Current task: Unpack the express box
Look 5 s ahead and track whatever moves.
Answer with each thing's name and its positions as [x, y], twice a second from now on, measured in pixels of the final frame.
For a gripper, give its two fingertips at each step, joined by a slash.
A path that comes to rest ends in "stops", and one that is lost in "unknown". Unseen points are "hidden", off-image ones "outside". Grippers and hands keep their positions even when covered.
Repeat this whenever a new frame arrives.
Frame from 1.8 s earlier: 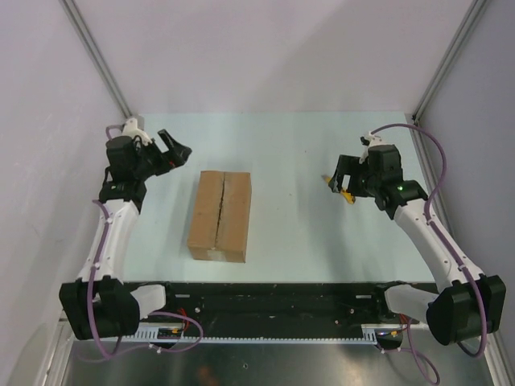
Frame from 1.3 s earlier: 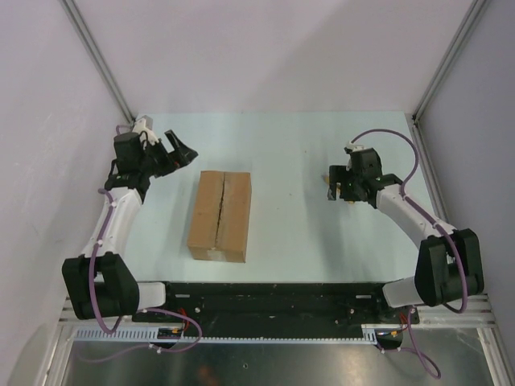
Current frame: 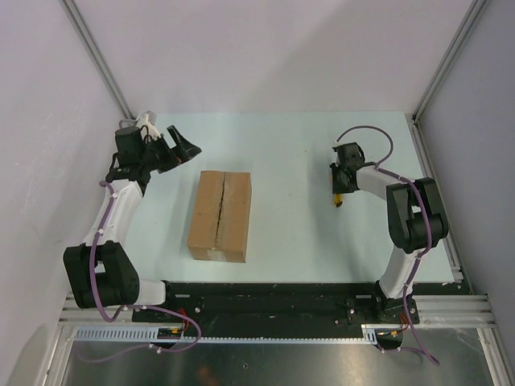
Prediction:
yellow utility knife: [336, 187] [316, 182] [291, 182] [282, 188] [281, 190] [284, 187] [281, 137] [286, 110] [285, 115] [284, 116] [286, 119]
robot's left gripper: [180, 159]/[199, 149] [205, 161]/[222, 156] [245, 160]/[259, 159] [266, 174]/[276, 169] [274, 175]/[278, 172] [276, 174]/[276, 174] [267, 124]/[267, 124] [272, 95]/[272, 95] [267, 110]/[267, 110] [266, 112]/[266, 112] [272, 118]/[272, 118]
robot's right gripper: [336, 191]/[340, 191] [319, 190]/[323, 190] [289, 182]/[294, 180] [280, 193]/[285, 190] [281, 192]/[285, 189] [275, 196]/[294, 180] [292, 133]/[311, 135] [284, 111]/[287, 115] [284, 109]/[284, 113] [282, 111]/[283, 116] [281, 112]/[283, 116]

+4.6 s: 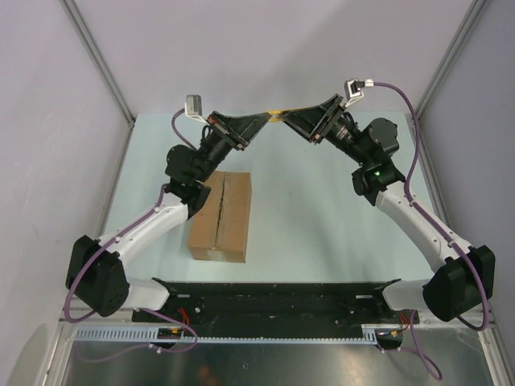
brown cardboard box: [220, 216] [220, 216] [220, 216] [220, 216] [224, 215] [233, 213] [241, 211] [243, 211] stops
yellow utility knife: [285, 116] [286, 121] [286, 121] [291, 125] [295, 142] [293, 150] [291, 156] hidden hidden hidden hidden
robot's left gripper: [269, 113]/[269, 113] [272, 119]/[272, 119] [272, 120]/[272, 120] [246, 140]/[251, 132] [186, 187]/[209, 176] [194, 223]/[217, 212] [217, 220]/[234, 207] [204, 199]/[222, 186] [209, 196]/[225, 184] [213, 195]/[226, 184] [213, 195]/[226, 184]
robot's right gripper: [282, 113]/[283, 117] [281, 113]/[283, 117] [282, 117]/[282, 117] [291, 121]/[292, 121] [291, 144]/[292, 145] [287, 152]/[289, 152] [287, 153]/[288, 154] [263, 162]/[265, 162] [242, 159]/[244, 159] [231, 161]/[233, 160] [232, 161]/[234, 160]

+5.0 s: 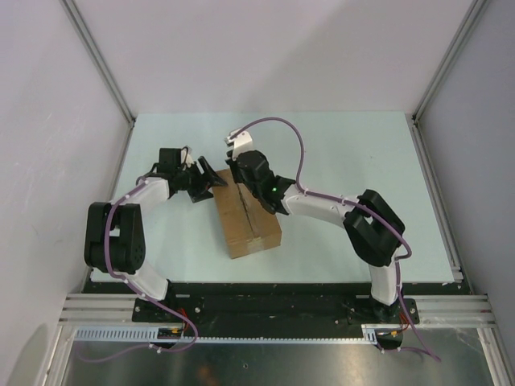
brown cardboard box: [246, 211] [246, 211] [248, 210] [250, 210] [251, 209] [251, 208] [251, 208] [251, 208] [251, 208] [251, 208] [250, 201]
robot's left gripper: [213, 195]/[226, 184] [214, 195]/[226, 184] [215, 195]/[225, 184] [217, 196]/[225, 185] [217, 196]/[225, 185] [217, 196]/[225, 185] [216, 196]/[225, 185] [216, 196]/[225, 185] [216, 196]/[225, 184] [205, 184]/[220, 168] [208, 178]/[222, 164]
robot's right gripper: [232, 161]/[234, 161] [232, 164]/[234, 163] [233, 167]/[235, 166] [236, 171]/[238, 171] [242, 185]/[244, 184] [246, 196]/[248, 195] [256, 214]/[258, 213] [263, 224]/[265, 223] [277, 233]/[279, 232] [281, 234]/[284, 233] [291, 223]/[293, 223]

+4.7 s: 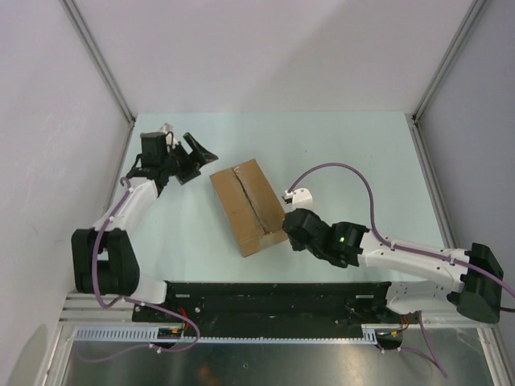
brown cardboard box: [251, 208] [249, 193] [244, 182] [241, 179] [242, 180] [244, 181] [246, 189] stops
yellow utility knife: hidden hidden [288, 187] [288, 187] [289, 188] [290, 188] [295, 183] [306, 170] [304, 171] [306, 179] [307, 179]
robot's left gripper: [200, 172]/[215, 157] [212, 182]/[227, 169] [218, 199]/[231, 188] [190, 163]/[210, 153] [196, 155]/[215, 149] [204, 167]/[219, 163] [204, 193]/[220, 187] [194, 176]/[213, 171] [245, 159]/[265, 160] [270, 161]/[291, 165] [269, 164]/[290, 169]
robot's right gripper: [291, 233]/[293, 233] [288, 212]/[290, 212] [284, 186]/[286, 186] [286, 187]/[288, 187] [283, 191]/[285, 190] [285, 185]/[287, 185] [294, 179]/[296, 179] [305, 168]/[307, 168] [295, 166]/[297, 166] [302, 177]/[304, 177] [303, 174]/[305, 175]

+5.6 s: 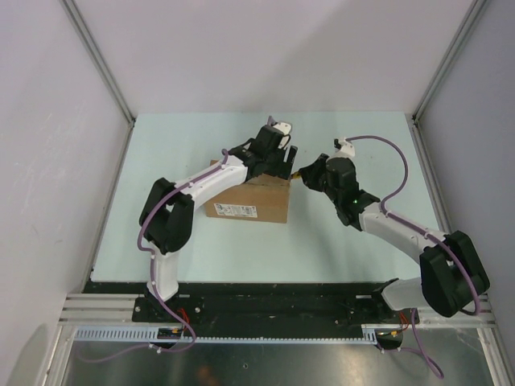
yellow utility knife: [306, 173] [306, 174] [306, 174] [304, 175] [302, 180] [302, 184] [302, 185] [304, 181] stops
robot's right gripper: [302, 170]/[304, 171] [303, 172]/[305, 173] [303, 171]/[304, 171] [300, 172]/[302, 173] [298, 177]/[300, 177] [297, 183]/[300, 183] [303, 186]/[305, 186] [303, 174]/[305, 175] [303, 173]/[305, 174] [302, 173]/[304, 174] [300, 177]/[301, 177]

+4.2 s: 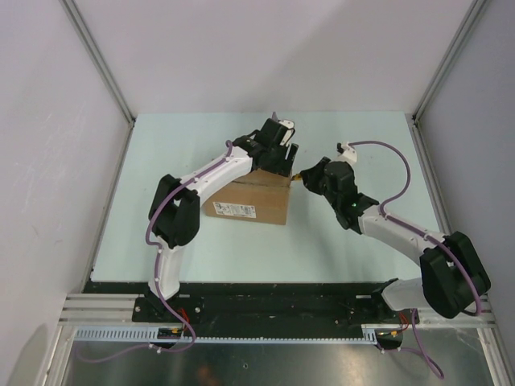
brown cardboard box: [247, 192] [247, 193] [249, 190] [253, 186] [255, 183] [253, 184] [253, 184] [250, 184] [249, 184] [248, 184] [245, 180]
yellow utility knife: [306, 175] [305, 177] [303, 182] [300, 189] [303, 195] [306, 179] [299, 171] [288, 189] [284, 191] [280, 191] [275, 191]
robot's left gripper: [269, 166]/[288, 172] [270, 167]/[288, 172] [273, 169]/[288, 171] [277, 169]/[292, 171] [277, 168]/[296, 170] [236, 162]/[262, 160] [219, 194]/[242, 185] [223, 176]/[242, 166] [214, 185]/[235, 178] [220, 212]/[239, 206] [222, 215]/[237, 210]
robot's right gripper: [303, 173]/[305, 173] [301, 174]/[303, 174] [299, 180]/[301, 181] [294, 186]/[296, 187] [301, 191]/[303, 191] [314, 175]/[316, 176] [294, 167]/[296, 167] [282, 188]/[284, 187] [286, 189]/[288, 188] [273, 188]/[274, 187] [269, 187]/[271, 185]

